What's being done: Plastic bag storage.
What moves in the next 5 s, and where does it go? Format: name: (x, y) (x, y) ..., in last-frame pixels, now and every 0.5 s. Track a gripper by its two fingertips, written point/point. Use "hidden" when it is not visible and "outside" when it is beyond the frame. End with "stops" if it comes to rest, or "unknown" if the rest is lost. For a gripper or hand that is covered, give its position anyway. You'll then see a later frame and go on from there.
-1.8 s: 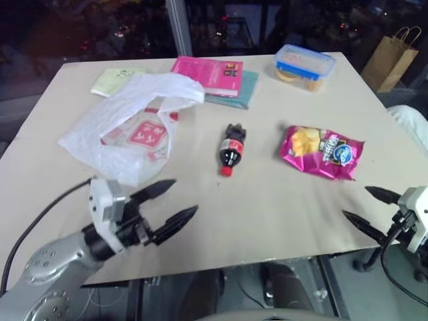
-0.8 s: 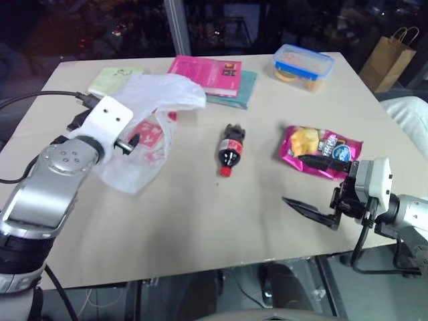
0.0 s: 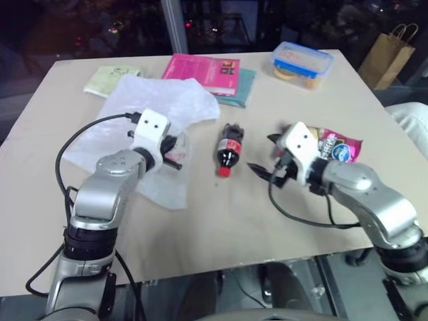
white plastic bag: (143, 137) (148, 135) (150, 132) (148, 129) (189, 139) (184, 142) (183, 139) (182, 137) stops
small cola bottle: (229, 149) (224, 147) (223, 148) (222, 150) (215, 148) (195, 142) hidden hidden hidden hidden hidden
magenta chip packet: (320, 151) (320, 151) (318, 151) (315, 150) (318, 150) (313, 149) (316, 150) (320, 151) (322, 151) (323, 149) (292, 135)
left gripper: (172, 136)/(177, 138) (163, 120)/(167, 121) (156, 108)/(160, 110) (157, 104)/(161, 106) (194, 114)/(199, 116) (204, 112)/(208, 116) (199, 115)/(203, 118) (194, 117)/(198, 120) (189, 119)/(193, 121) (185, 119)/(189, 121) (183, 111)/(202, 124)
right gripper: (247, 163)/(267, 136) (221, 155)/(235, 127) (211, 152)/(217, 126) (211, 157)/(216, 133) (206, 159)/(215, 136) (185, 148)/(193, 130) (232, 160)/(246, 139) (278, 172)/(299, 148) (306, 175)/(328, 153) (306, 156)/(317, 147) (288, 135)/(293, 132)

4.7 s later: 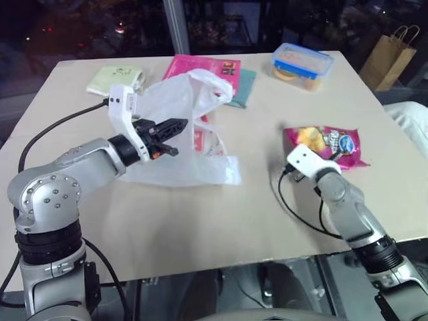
white plastic bag: (179, 135) (182, 133) (183, 131) (177, 127) (168, 128) (165, 132) (168, 138) (170, 139) (169, 137) (168, 134) (166, 132)
magenta chip packet: (324, 148) (281, 131) (279, 129) (277, 130) (263, 110) (213, 79) (207, 90) (208, 109) (205, 103) (204, 107) (200, 120)
left gripper: (184, 118)/(188, 120) (183, 112)/(208, 127) (183, 121)/(207, 128) (176, 106)/(181, 108) (160, 90)/(164, 92) (153, 81)/(157, 83) (153, 99)/(160, 102) (170, 150)/(191, 159) (202, 167)/(211, 170) (199, 151)/(203, 153) (181, 143)/(185, 144)
right gripper: (306, 148)/(312, 145) (282, 129)/(286, 126) (281, 126)/(284, 124) (281, 126)/(285, 123) (271, 107)/(275, 104) (226, 78)/(230, 75) (222, 87)/(226, 85) (216, 107)/(220, 104) (213, 99)/(217, 96) (210, 105)/(214, 102) (205, 118)/(209, 115)

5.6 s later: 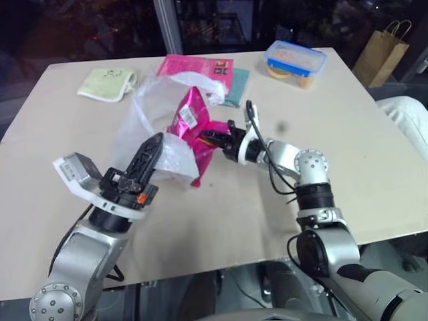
white plastic bag: (163, 130) (162, 138) (167, 142) (159, 140) (154, 135) (164, 139) (171, 140) (174, 143) (170, 146) (167, 147) (169, 140)
magenta chip packet: (195, 136) (170, 130) (175, 134) (157, 134) (148, 131) (144, 130) (153, 132) (156, 132) (154, 137) (153, 138) (154, 128)
left gripper: (160, 132)/(163, 134) (178, 156)/(181, 158) (195, 169)/(199, 171) (192, 163)/(195, 165) (183, 146)/(186, 148) (180, 141)/(184, 143) (187, 143)/(190, 145) (196, 148)/(199, 150) (194, 162)/(198, 164) (191, 169)/(195, 171) (181, 148)/(185, 150)
right gripper: (199, 135)/(203, 132) (179, 124)/(182, 122) (187, 127)/(190, 124) (153, 139)/(170, 124) (187, 155)/(180, 131) (215, 154)/(215, 132) (208, 120)/(230, 104) (221, 117)/(244, 104) (199, 136)/(219, 127) (183, 146)/(198, 140) (191, 114)/(195, 112)

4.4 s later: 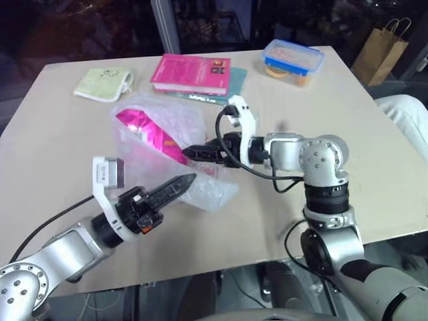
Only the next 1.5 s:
white plastic bag: (167, 148) (168, 141) (193, 108) (237, 93)
magenta chip packet: (152, 140) (154, 130) (193, 112) (237, 98)
left gripper: (193, 173)/(197, 175) (183, 153)/(187, 155) (136, 64)/(141, 66) (154, 50)/(158, 52)
right gripper: (182, 152)/(199, 145) (189, 121)/(195, 118) (242, 57)/(246, 54) (308, 51)/(312, 47)

